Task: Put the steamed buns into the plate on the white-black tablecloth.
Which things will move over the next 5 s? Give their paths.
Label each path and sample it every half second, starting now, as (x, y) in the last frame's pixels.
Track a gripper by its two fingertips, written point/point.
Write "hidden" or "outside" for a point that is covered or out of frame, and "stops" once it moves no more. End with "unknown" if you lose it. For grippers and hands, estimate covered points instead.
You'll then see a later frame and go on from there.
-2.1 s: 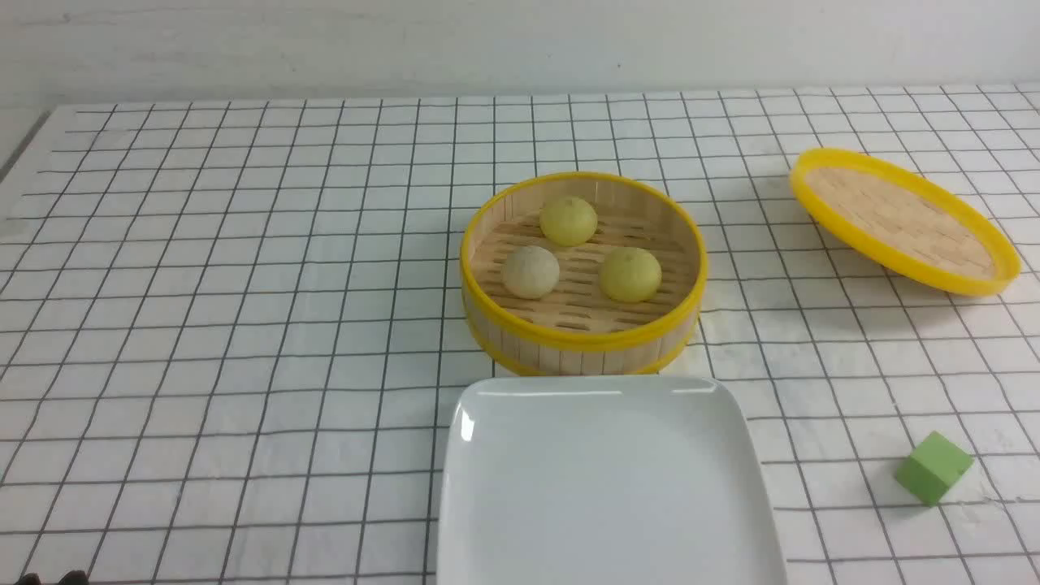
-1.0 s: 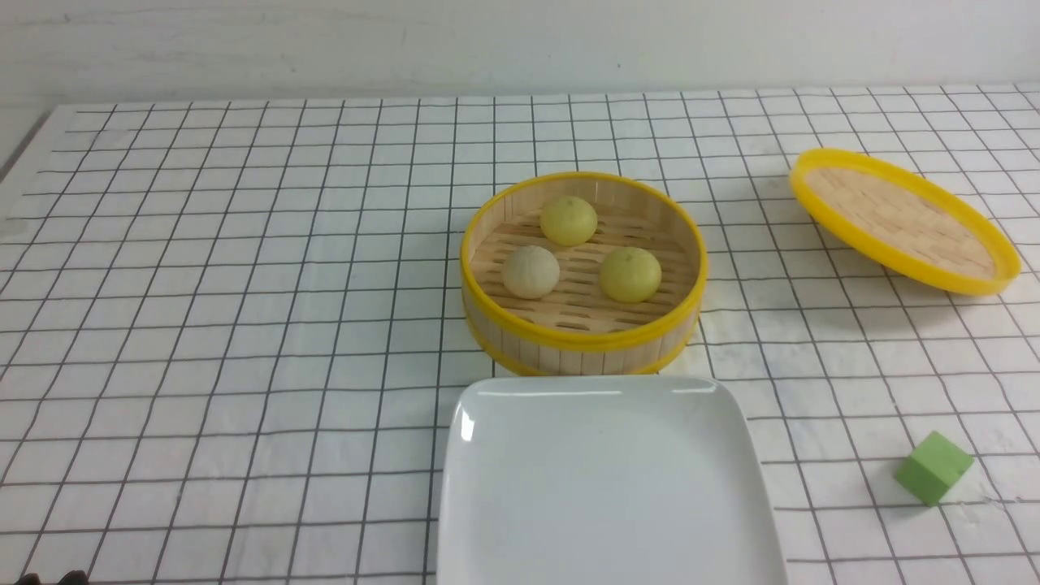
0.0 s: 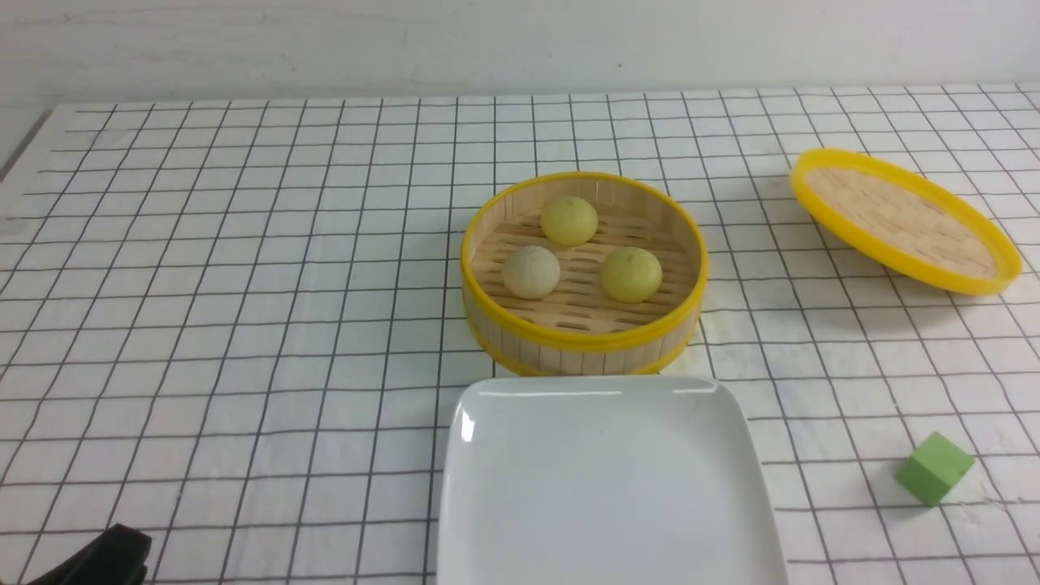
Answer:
yellow steamed bun: (630, 275) (630, 275) (630, 275) (635, 297) (648, 353) (660, 410) (672, 442) stops
white steamed bun: (530, 271) (530, 271) (530, 271) (530, 271) (530, 271) (530, 271) (530, 271) (530, 271) (530, 271) (513, 233) (485, 180)
robot's left gripper: (128, 568)/(133, 542) outside outside outside outside outside/(179, 572) (140, 569)/(147, 567) (319, 422)/(321, 422) (513, 243)/(561, 242) (532, 260)/(543, 259) (447, 109)/(451, 110)
robot's right gripper: outside outside (726, 395)/(742, 393) (639, 268)/(675, 260) (647, 220)/(650, 219) (677, 419)/(682, 417) (685, 398)/(718, 383) (984, 507)/(984, 507) (1008, 580)/(1009, 579) (998, 580)/(1001, 578) (998, 580)/(1001, 577)

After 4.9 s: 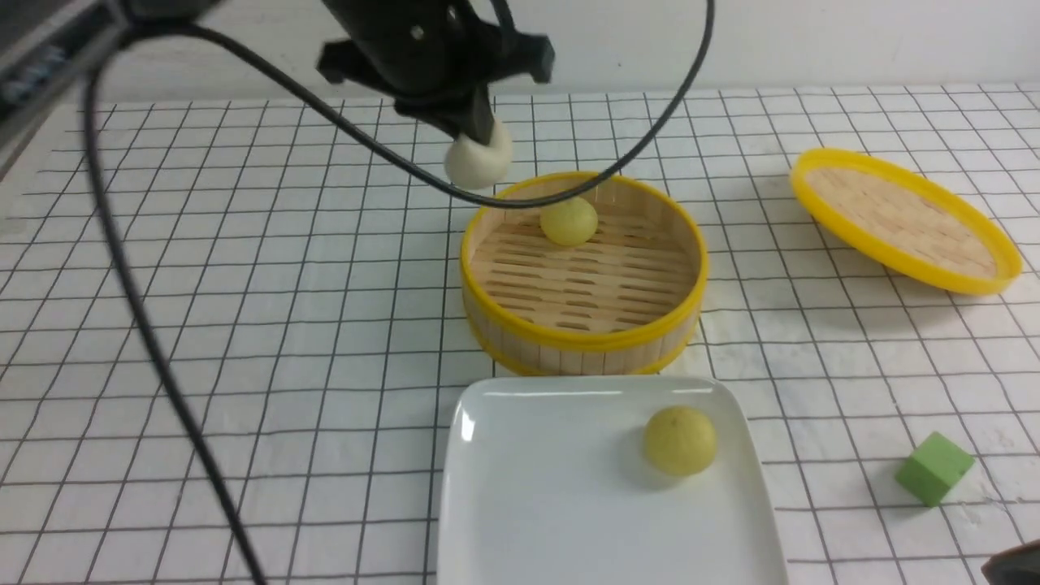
white steamed bun: (479, 156) (506, 278) (532, 400) (548, 473) (548, 473) (548, 473) (548, 473) (548, 473) (548, 473) (548, 473) hidden
yellow steamed bun: (569, 221) (569, 221) (569, 221) (569, 221) (569, 221) (561, 221) hidden (501, 574) hidden (535, 570) (535, 570)
robot's left gripper: (477, 133)/(480, 133) (511, 402)/(519, 404) (524, 387)/(581, 405) (585, 173)/(586, 173) (543, 201)/(588, 194) (549, 201)/(553, 201) outside outside (537, 571)/outside (532, 500)/(597, 528) (536, 491)/(587, 514)
robot's right gripper: (998, 580)/(1001, 577) (997, 582)/(1002, 577) (995, 582)/(1003, 576) (991, 581)/(1002, 572) (978, 571)/(991, 561) (964, 552)/(980, 540) (968, 559)/(985, 545) (969, 563)/(987, 548) outside outside outside

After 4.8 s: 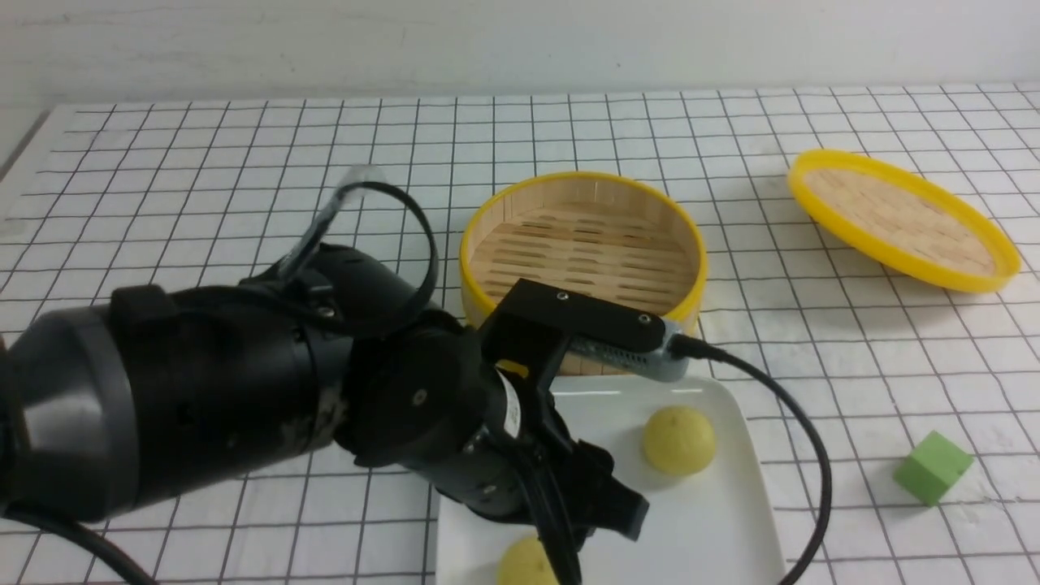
robot's left gripper: (530, 488)/(594, 517) (550, 496)/(565, 503) (554, 497)/(558, 499) (540, 484)/(546, 487) (537, 458)/(542, 461) (165, 359)/(165, 359) (201, 455)/(201, 455) (199, 493)/(201, 493) (108, 526)/(111, 527) outside outside

